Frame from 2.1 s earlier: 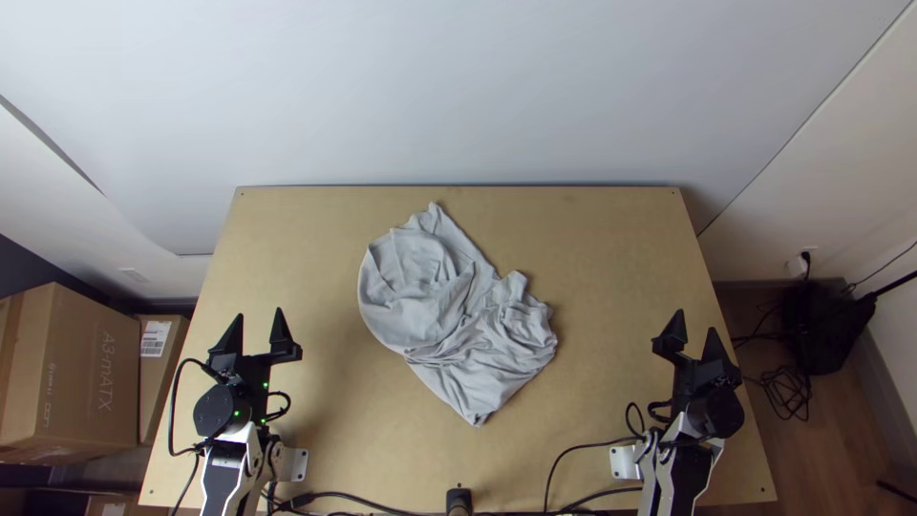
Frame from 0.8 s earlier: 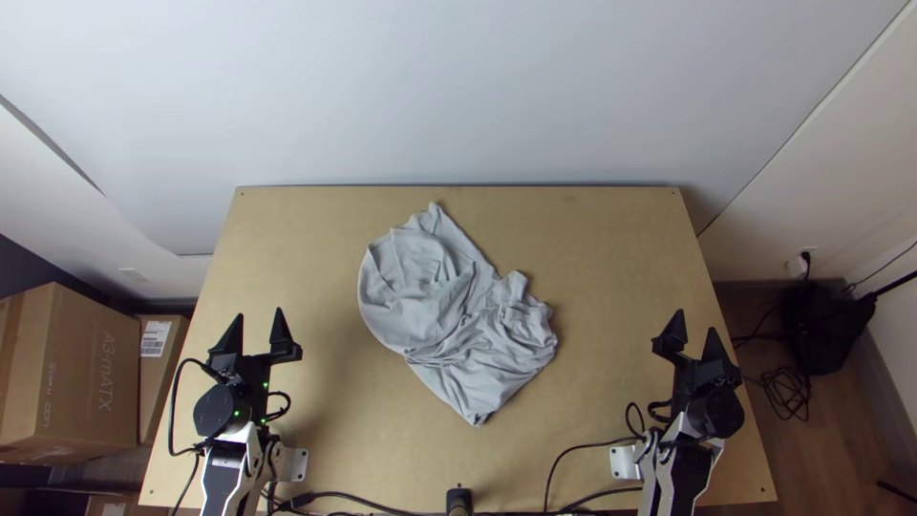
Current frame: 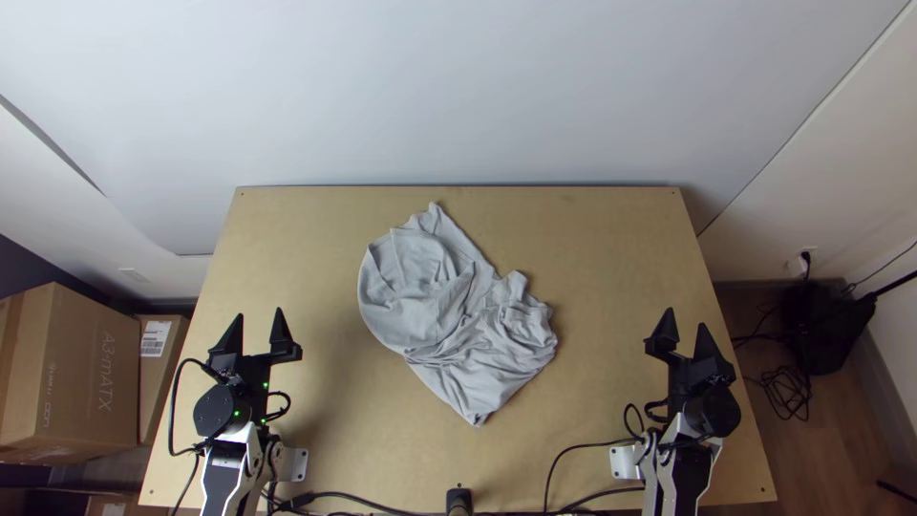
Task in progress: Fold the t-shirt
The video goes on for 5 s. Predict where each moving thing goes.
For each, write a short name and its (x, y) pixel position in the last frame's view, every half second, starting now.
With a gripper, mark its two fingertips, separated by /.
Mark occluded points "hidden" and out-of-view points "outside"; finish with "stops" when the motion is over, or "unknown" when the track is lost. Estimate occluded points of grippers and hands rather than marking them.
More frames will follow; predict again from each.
robot's left gripper: (245, 313)/(288, 308) (248, 312)/(291, 309) (248, 314)/(294, 315) (237, 303)/(286, 305) (237, 269)/(286, 271) (241, 276)/(289, 273) (241, 283)/(287, 277) (238, 289)/(284, 281) (232, 290)/(278, 282) (245, 288)/(290, 283) (345, 270)/(381, 288)
robot's right gripper: (669, 306)/(703, 323) (669, 307)/(704, 325) (661, 309)/(696, 326) (684, 291)/(726, 306) (653, 271)/(692, 283) (590, 311)/(623, 328) (552, 346)/(584, 368) (535, 367)/(571, 383) (517, 358)/(553, 371) (513, 345)/(547, 356) (520, 340)/(556, 349)

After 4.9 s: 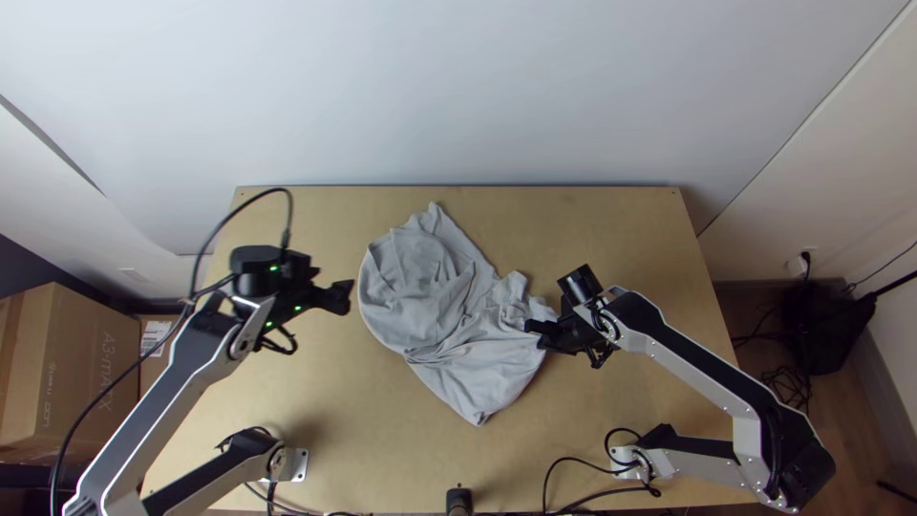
gray t-shirt: (454, 317) (454, 317) (454, 317) (454, 317) (462, 305) (477, 237) (458, 173) (456, 224) (452, 297) (447, 376) (447, 355)
robot's left gripper: (320, 270)/(359, 285) (395, 268)/(425, 288) (412, 271)/(439, 292) (413, 279)/(439, 299) (384, 248)/(416, 262) (301, 197)/(339, 194) (203, 115)/(203, 115) (29, 165)/(29, 165) (36, 247)/(36, 247) (245, 277)/(245, 277) (289, 253)/(294, 252)
robot's right gripper: (520, 340)/(556, 350) (519, 343)/(556, 349) (518, 349)/(554, 351) (518, 348)/(555, 350) (548, 311)/(583, 321) (585, 188)/(625, 194) (618, 102)/(670, 95) (754, 136)/(826, 105) (779, 179)/(847, 144) (569, 245)/(607, 237) (529, 223)/(560, 227)

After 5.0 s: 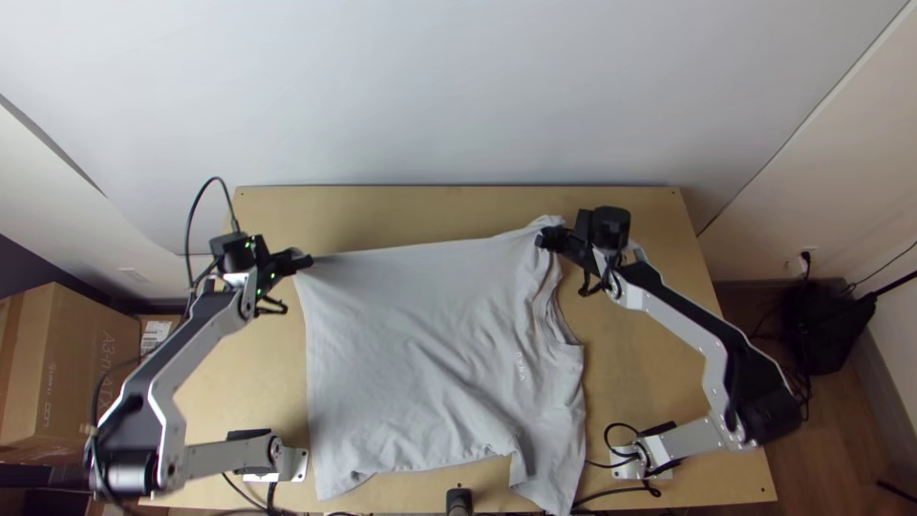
gray t-shirt: (447, 355) (447, 338) (447, 321) (447, 304) stops
robot's left gripper: (289, 253)/(294, 252) (313, 202)/(313, 202) (290, 176)/(323, 164) (282, 202)/(312, 185) (288, 216)/(309, 192) (257, 207)/(284, 186) (253, 225)/(284, 210) (258, 266)/(294, 268) (278, 366)/(302, 401) (308, 380)/(323, 417) (314, 383)/(329, 417)
robot's right gripper: (529, 223)/(560, 227) (526, 184)/(554, 192) (572, 154)/(600, 174) (624, 204)/(654, 230) (597, 289)/(627, 312) (579, 348)/(614, 363) (564, 356)/(598, 368) (545, 360)/(578, 366) (547, 354)/(580, 358) (551, 348)/(585, 354) (558, 343)/(591, 351)

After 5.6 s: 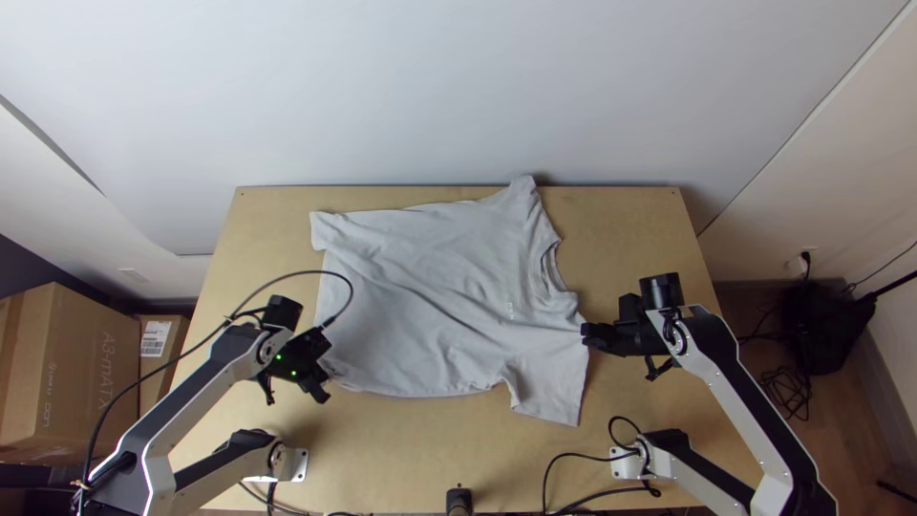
gray t-shirt: (451, 304) (450, 268) (427, 204) (427, 152) (455, 294) (450, 404) (456, 402) (455, 366) (454, 321) stops
robot's left gripper: (318, 365)/(339, 394) (286, 284)/(323, 289) (208, 173)/(256, 167) (99, 114)/(161, 98) outside (205, 288)/(254, 283) (267, 295)/(305, 293) (283, 252)/(317, 248) (297, 218)/(328, 214) (307, 208)/(338, 202) (302, 223)/(333, 216)
robot's right gripper: (566, 335)/(599, 345) (577, 295)/(611, 302) (601, 171)/(643, 172) (689, 70)/(747, 71) outside (642, 236)/(682, 230) (570, 260)/(604, 262) (554, 229)/(586, 236) (549, 195)/(578, 204) (551, 187)/(579, 200) (556, 198)/(585, 212)

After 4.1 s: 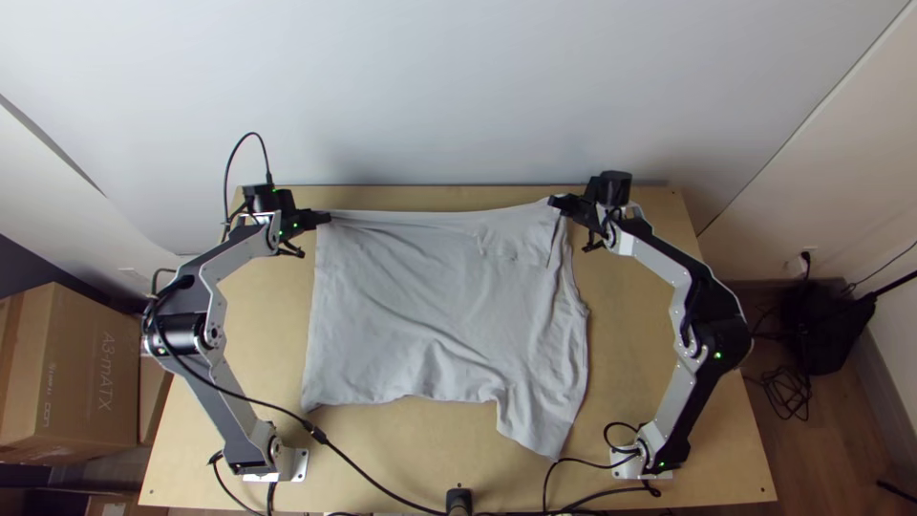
robot's left gripper: (301, 214)/(332, 210) (308, 213)/(338, 206) (301, 228)/(332, 220) (300, 246)/(331, 239) (301, 262)/(332, 255) (295, 270)/(328, 262) (265, 265)/(300, 255) (260, 263)/(296, 254) (272, 308)/(309, 309) (271, 372)/(304, 393) (296, 381)/(323, 408)
robot's right gripper: (548, 191)/(576, 201) (552, 191)/(580, 204) (557, 202)/(586, 216) (555, 231)/(584, 245) (551, 258)/(581, 271) (572, 259)/(603, 275) (578, 349)/(613, 368) (562, 401)/(601, 414) (549, 395)/(586, 402) stops

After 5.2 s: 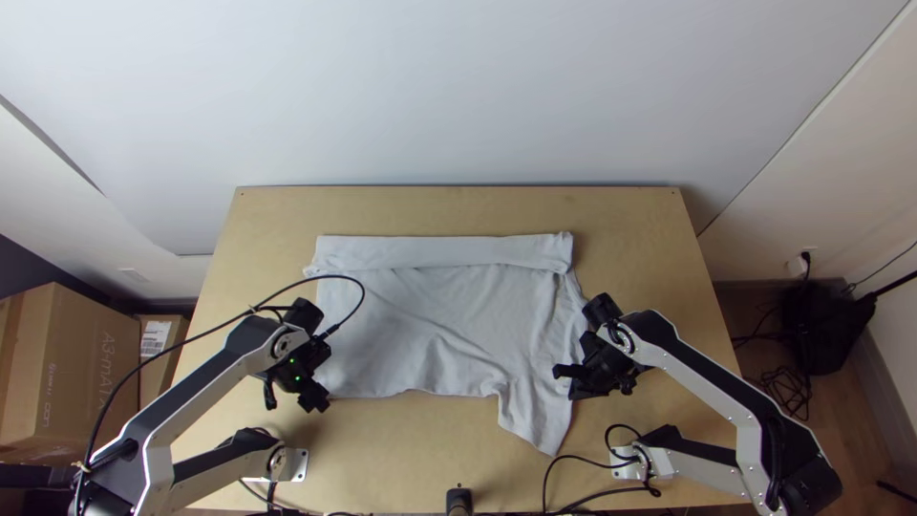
gray t-shirt: (453, 325) (453, 325) (455, 323) (457, 314) (456, 298) (452, 287) (449, 275) stops
robot's left gripper: (295, 384)/(323, 410) (299, 383)/(325, 410) (284, 376)/(313, 401) (291, 339)/(322, 362) (290, 305)/(322, 323) (290, 282)/(322, 298) (296, 254)/(328, 265) (301, 250)/(332, 256) (271, 246)/(296, 237) (290, 263)/(308, 254) (314, 269)/(333, 262)
robot's right gripper: (550, 394)/(587, 399) (550, 393)/(587, 398) (575, 382)/(614, 388) (569, 354)/(608, 357) (563, 309)/(601, 312) (555, 274)/(591, 280) (549, 242)/(584, 249) (555, 221)/(588, 232) (624, 194)/(652, 218) (642, 192)/(638, 226) (648, 189)/(643, 222)

